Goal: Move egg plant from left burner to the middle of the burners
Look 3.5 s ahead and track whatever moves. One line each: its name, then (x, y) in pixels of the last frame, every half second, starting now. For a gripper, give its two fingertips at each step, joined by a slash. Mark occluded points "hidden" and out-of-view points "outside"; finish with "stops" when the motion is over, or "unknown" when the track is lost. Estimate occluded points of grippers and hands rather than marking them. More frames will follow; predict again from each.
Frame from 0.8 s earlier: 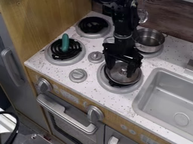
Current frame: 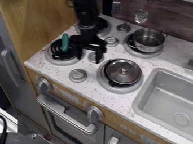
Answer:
green toy vegetable: (65, 43) (65, 43) (65, 43) (65, 43) (66, 42) (90, 45) (94, 45) (98, 45)
black robot gripper: (79, 59)/(98, 63) (63, 49)/(81, 53) (57, 49)/(74, 51) (58, 50)/(71, 51) (60, 50)/(71, 51) (84, 51)/(92, 53) (83, 52)/(93, 54) (82, 52)/(94, 56)

